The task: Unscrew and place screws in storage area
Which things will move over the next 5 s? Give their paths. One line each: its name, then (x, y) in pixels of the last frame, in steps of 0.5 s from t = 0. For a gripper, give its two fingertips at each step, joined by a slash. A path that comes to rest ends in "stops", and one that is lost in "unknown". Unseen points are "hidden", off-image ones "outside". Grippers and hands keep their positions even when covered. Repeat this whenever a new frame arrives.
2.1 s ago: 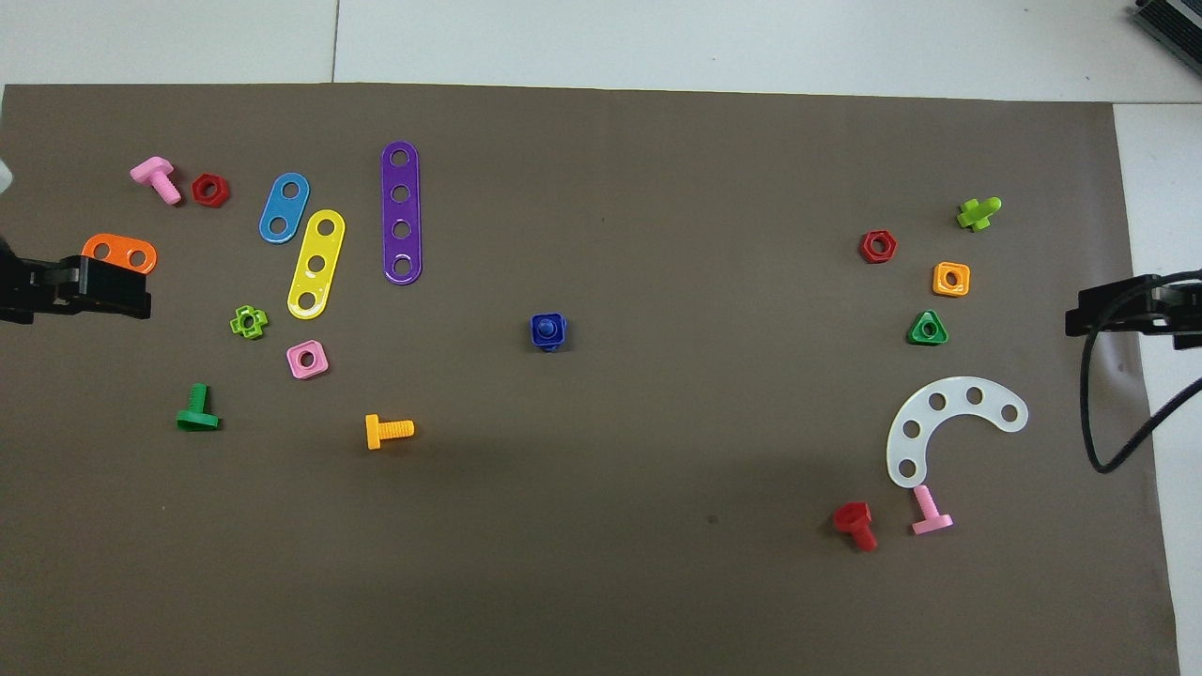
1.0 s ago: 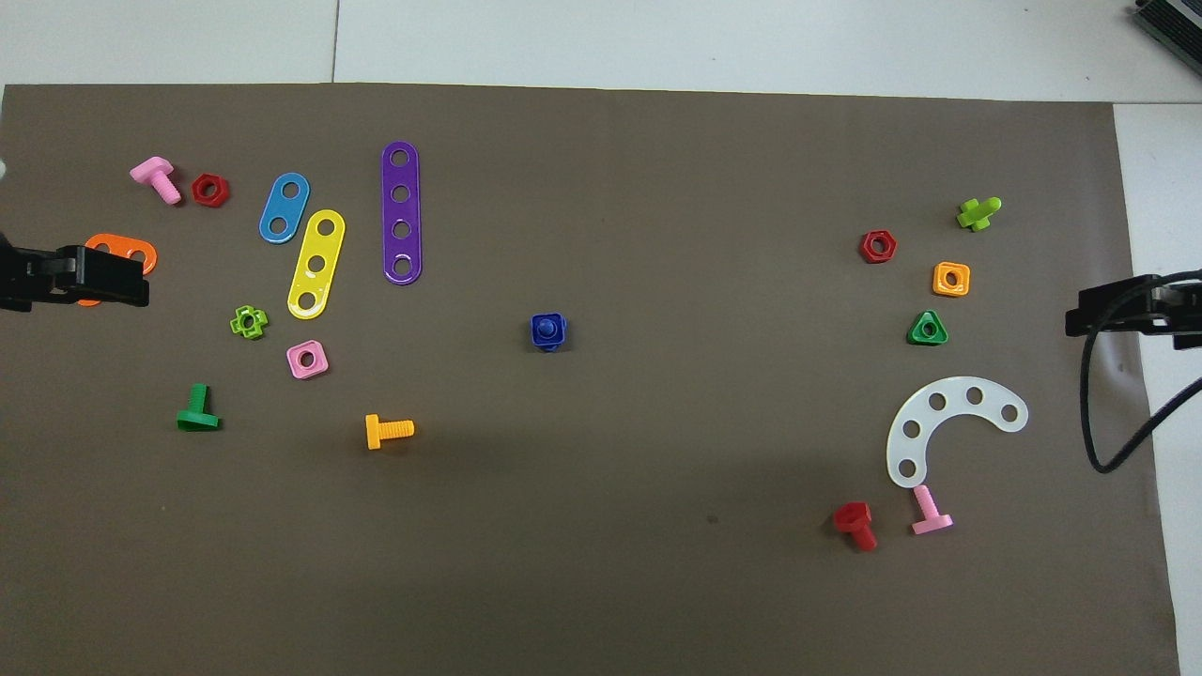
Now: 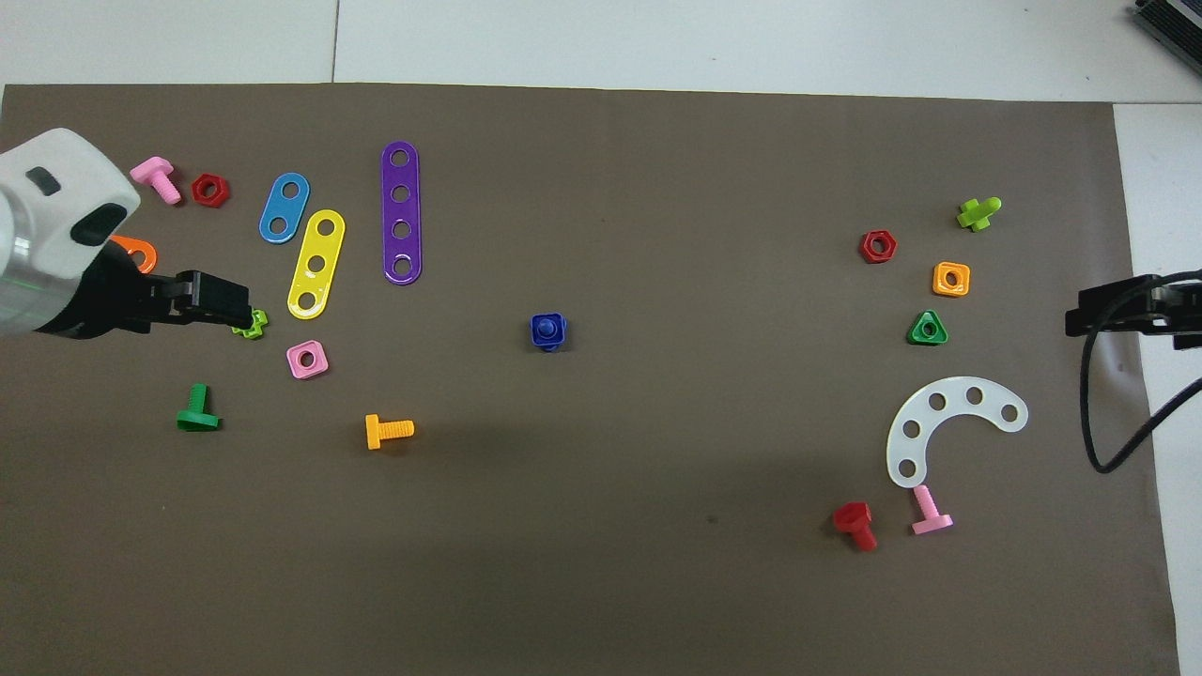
blue square nut: (547, 330) (547, 330) (547, 330) (547, 330) (547, 330) (547, 330) (546, 329) (509, 304) (424, 304) (394, 340) (398, 355)
robot's left gripper: (244, 314)/(149, 319) (465, 284)/(387, 295) (567, 308)/(503, 315) (571, 317)/(515, 319) (565, 323)/(520, 323) (560, 323)/(528, 323) (560, 322)/(528, 322) (542, 295)/(508, 296) (418, 294)/(384, 295) (414, 350)/(382, 349) (415, 323)/(349, 322)
robot's right gripper: (1177, 335)/(1075, 323) (1177, 335)/(1075, 323) (1177, 335)/(1075, 323) (1177, 335)/(1075, 323) (1177, 335)/(1075, 323) (1177, 335)/(1075, 323) (1177, 335)/(1075, 323) (1177, 335)/(1075, 323) (1177, 335)/(1075, 323) (1078, 309)/(978, 306) (811, 281)/(725, 275)

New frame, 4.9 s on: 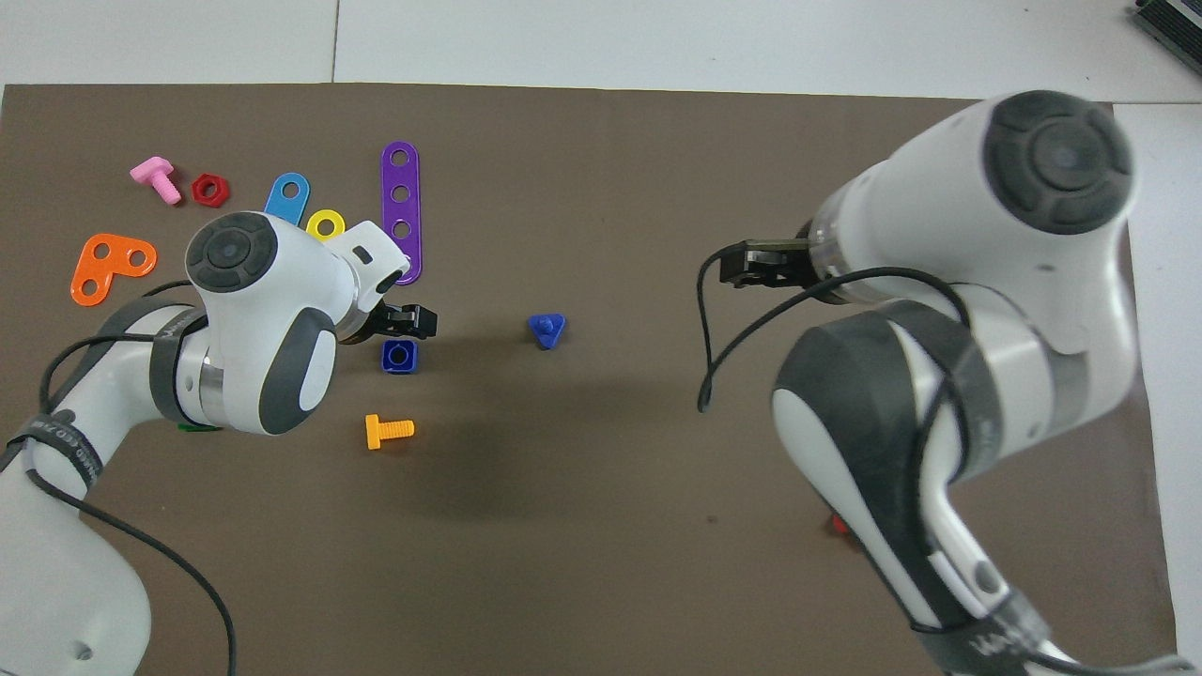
blue triangle-head screw: (545, 332) (545, 332) hidden hidden hidden hidden hidden hidden (836, 269) (882, 299) (872, 317)
robot's left gripper: (420, 330)/(355, 328) (250, 281)/(173, 288) (168, 318)/(77, 327) (153, 347)/(48, 354) (150, 347)/(44, 354) (136, 321)/(30, 329) (107, 296)/outside (113, 298)/outside (121, 306)/(10, 314) stops
robot's right gripper: (847, 283)/(759, 279) (607, 283)/(533, 277) (570, 301)/(507, 304) (566, 326)/(526, 331) (564, 325)/(527, 330) (558, 324)/(535, 327) (557, 322)/(544, 324) (590, 282)/(576, 283) (836, 252)/(821, 253) (891, 300)/(877, 302) (895, 304)/(868, 307)

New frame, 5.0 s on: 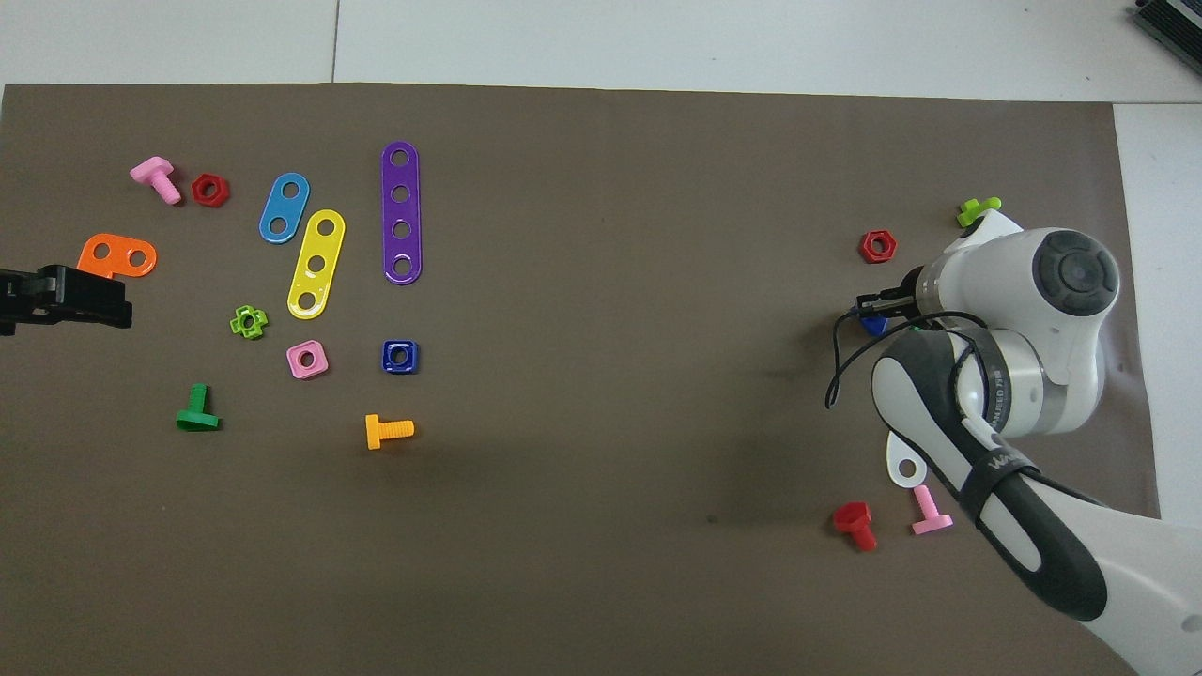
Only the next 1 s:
robot's right gripper: (896, 303)/(867, 307) (995, 267)/(917, 266) (1171, 311)/(1067, 305)

